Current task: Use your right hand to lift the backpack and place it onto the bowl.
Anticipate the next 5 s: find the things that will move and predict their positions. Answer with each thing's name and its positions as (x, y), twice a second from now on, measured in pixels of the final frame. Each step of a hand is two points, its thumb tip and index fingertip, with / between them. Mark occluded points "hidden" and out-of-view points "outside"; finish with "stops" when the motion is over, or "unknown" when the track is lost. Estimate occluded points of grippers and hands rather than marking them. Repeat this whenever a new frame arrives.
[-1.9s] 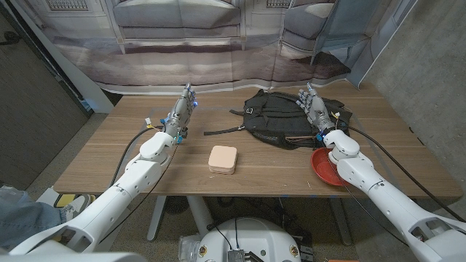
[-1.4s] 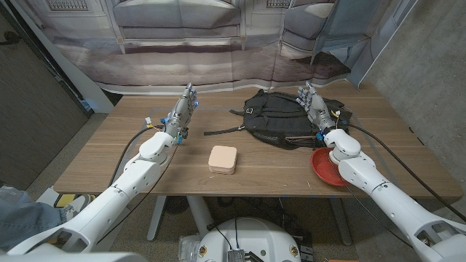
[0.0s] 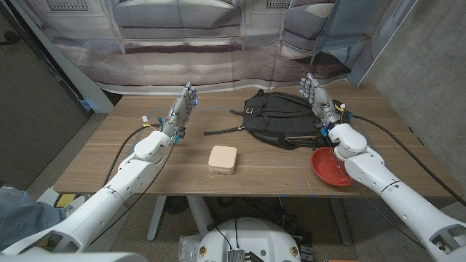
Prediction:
left robot hand: (190, 83)/(194, 90) (189, 82)/(194, 88) (188, 80)/(193, 86) (188, 79)/(193, 85) (188, 78)/(193, 84) stops
right robot hand: (309, 74)/(302, 79) (310, 71)/(305, 77) (311, 70)/(307, 75) (310, 69)/(308, 74) (308, 70)/(310, 72) (306, 70)/(311, 71) (303, 69)/(309, 69) (302, 69)/(309, 67) (301, 70)/(309, 66) stops

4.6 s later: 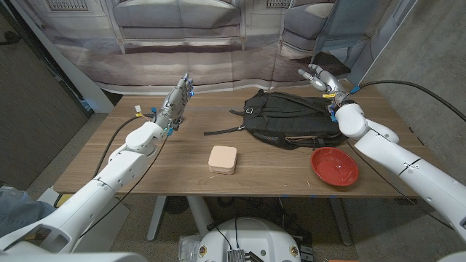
right robot hand: (299, 71)/(309, 65) (299, 73)/(310, 67) (299, 76)/(311, 68) (299, 79)/(311, 69) (299, 83)/(312, 71) (300, 86)/(312, 72) (302, 90)/(312, 74) (304, 95)/(312, 75) (305, 99)/(312, 76) (307, 102)/(312, 79) (310, 104)/(315, 80)

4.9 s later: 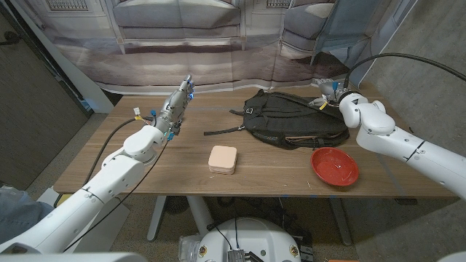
left robot hand: (189, 75)/(193, 82) (190, 75)/(193, 82) (191, 72)/(193, 81) (192, 71)/(194, 80) (194, 72)/(196, 80) (196, 74)/(197, 81) stops
right robot hand: (309, 103)/(315, 80) (313, 104)/(318, 82) (314, 107)/(320, 84) (316, 108)/(322, 87) (318, 110)/(322, 89) (319, 112)/(322, 92) (320, 113)/(323, 95) (320, 114)/(323, 97) (320, 115)/(322, 99) stops

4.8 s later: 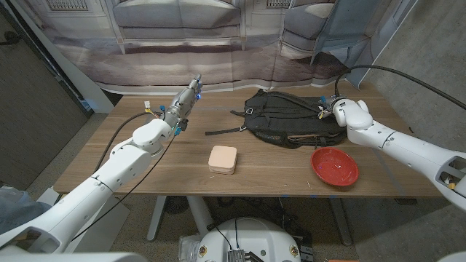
black backpack: (294, 119) (294, 119) (294, 119) (294, 119) (293, 118) (292, 118) (291, 118) (290, 117) (290, 116) (288, 115) (286, 113)
right robot hand: (319, 115)/(320, 101) (318, 115)/(320, 102) (317, 115)/(320, 103) (316, 114)/(320, 104) (317, 114)/(320, 104) (317, 113)/(320, 105) (318, 110)/(321, 102) (319, 105)/(321, 97) (319, 100)/(322, 91) (319, 95)/(321, 85) (317, 89)/(320, 79)

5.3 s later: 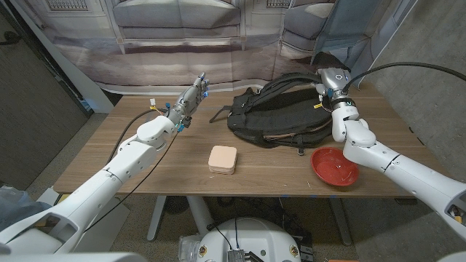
black backpack: (285, 112) (284, 109) (284, 107) (283, 104) (283, 101) (283, 98) (283, 96) (284, 93) (287, 90) (289, 87) (291, 85)
right robot hand: (317, 86)/(319, 76) (316, 80)/(318, 70) (316, 73)/(318, 63) (316, 66)/(318, 56) (314, 60)/(317, 49) (312, 54)/(315, 42) (310, 47)/(314, 35) (309, 41)/(313, 28) (309, 33)/(314, 20) (309, 26)/(315, 12) (310, 19)/(316, 5)

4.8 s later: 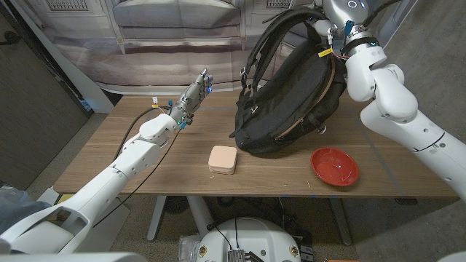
black backpack: (290, 86) (291, 84) (293, 83) (297, 82) (299, 82) (302, 82) (307, 86) (309, 88) (313, 88) (325, 87) (336, 88)
left robot hand: (206, 69)/(211, 76) (206, 69)/(211, 76) (206, 69)/(211, 76) (207, 69)/(213, 76) (207, 68)/(213, 75) (207, 67)/(214, 74) (210, 66)/(216, 73) (212, 65)/(218, 72) (213, 65)/(219, 72) stops
right robot hand: (309, 22)/(316, 7) (310, 16)/(317, 3) (310, 10)/(318, 0) (312, 4)/(320, 0) (314, 0)/(323, 0) (318, 0)/(328, 0) (324, 0)/(334, 0) (325, 0)/(336, 0) (328, 0)/(339, 0) outside outside

